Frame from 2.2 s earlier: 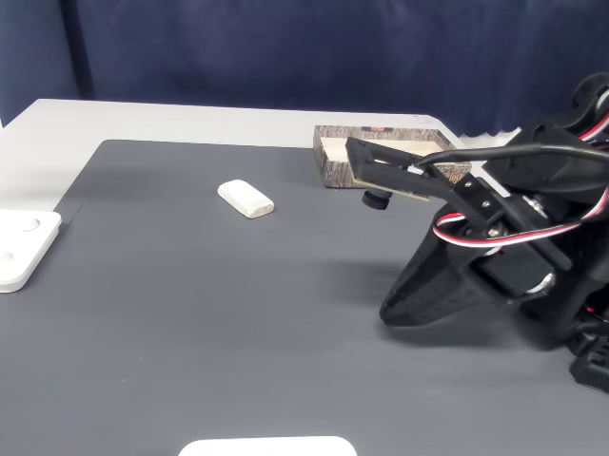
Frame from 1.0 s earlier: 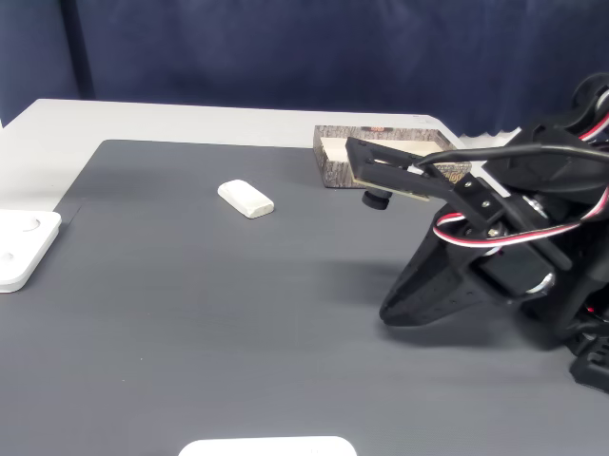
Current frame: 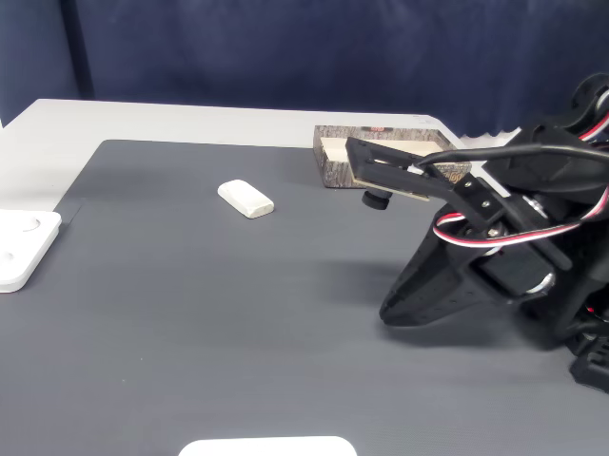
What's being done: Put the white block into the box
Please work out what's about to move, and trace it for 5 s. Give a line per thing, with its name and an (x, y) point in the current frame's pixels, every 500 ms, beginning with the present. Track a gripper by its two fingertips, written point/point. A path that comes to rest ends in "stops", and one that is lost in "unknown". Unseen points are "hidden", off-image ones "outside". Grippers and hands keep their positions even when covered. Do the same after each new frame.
gripper: (393, 318)/(392, 317) (393, 318)/(392, 317) (393, 318)/(392, 317) (413, 326)/(412, 326) (351, 232)/(350, 231) (257, 187)/(256, 187) (237, 186)/(236, 186) (239, 178)/(239, 178) (224, 182)/(223, 182) (229, 181)/(229, 181) (245, 186)/(245, 186)

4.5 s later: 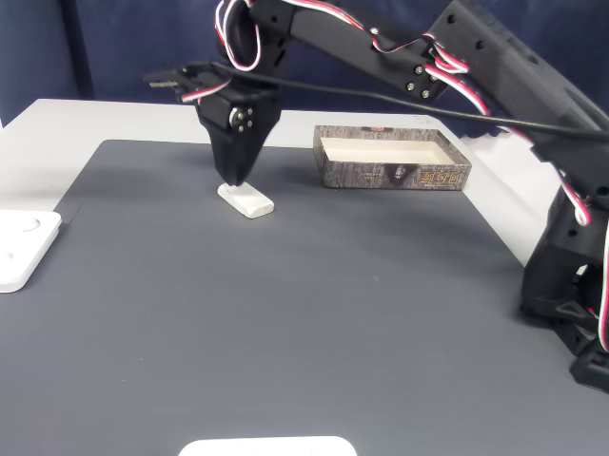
gripper: (229, 181)/(229, 181) (245, 186)/(245, 186) (240, 162)/(240, 162) (245, 165)/(244, 164) (246, 164)/(228, 157) (255, 159)/(230, 147) (255, 159)/(224, 145) (256, 172)/(224, 159) (254, 179)/(223, 166) stops

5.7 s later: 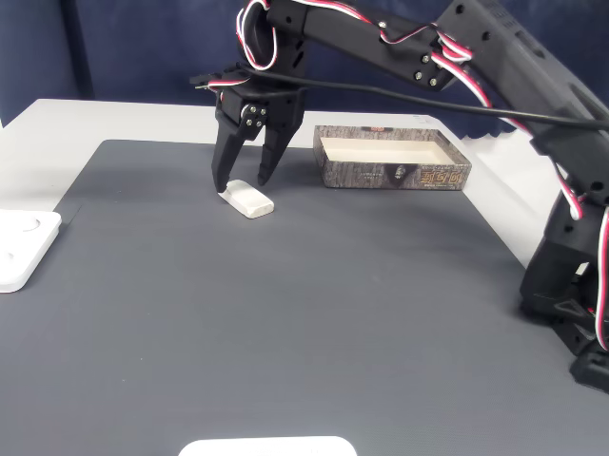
white block: (245, 199) (245, 199) (245, 199) (245, 199) (245, 199) (246, 199) (247, 199) (247, 185) (257, 144) (307, 130) (364, 119)
gripper: (252, 181)/(220, 168) (254, 189)/(222, 177) (254, 189)/(222, 177) (252, 190)/(220, 178) (252, 193)/(223, 182) (252, 195)/(226, 186) (250, 195)/(232, 190) (249, 193)/(232, 188) (255, 138)/(237, 130) (294, 122)/(278, 114) (368, 107)/(361, 97)

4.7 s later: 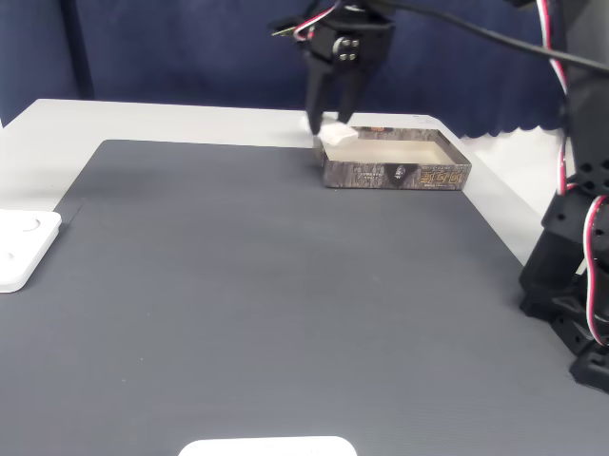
white block: (330, 129) (386, 112) (405, 108) (398, 121) (387, 137) (378, 152) (377, 158) (377, 161) stops
gripper: (322, 129)/(309, 121) (387, 107)/(381, 99) (398, 105)/(401, 99) (397, 110)/(408, 107) (370, 133)/(381, 131) (366, 147)/(376, 144) (364, 153)/(375, 150) (366, 153)/(385, 149) (367, 113)/(394, 109) (383, 77)/(401, 70) (338, 138)/(338, 138)

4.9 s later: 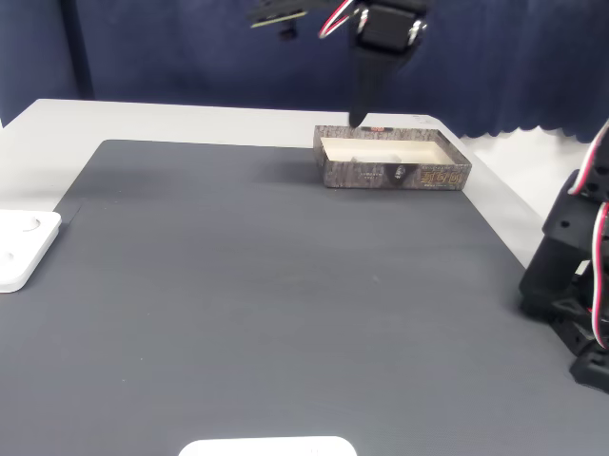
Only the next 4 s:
gripper: (351, 123)/(351, 121) (306, 195)/(306, 195) (342, 245)/(342, 245) (392, 267)/(392, 267) (401, 302)/(401, 302) (400, 313)/(400, 313) (411, 330)/(411, 330) stops

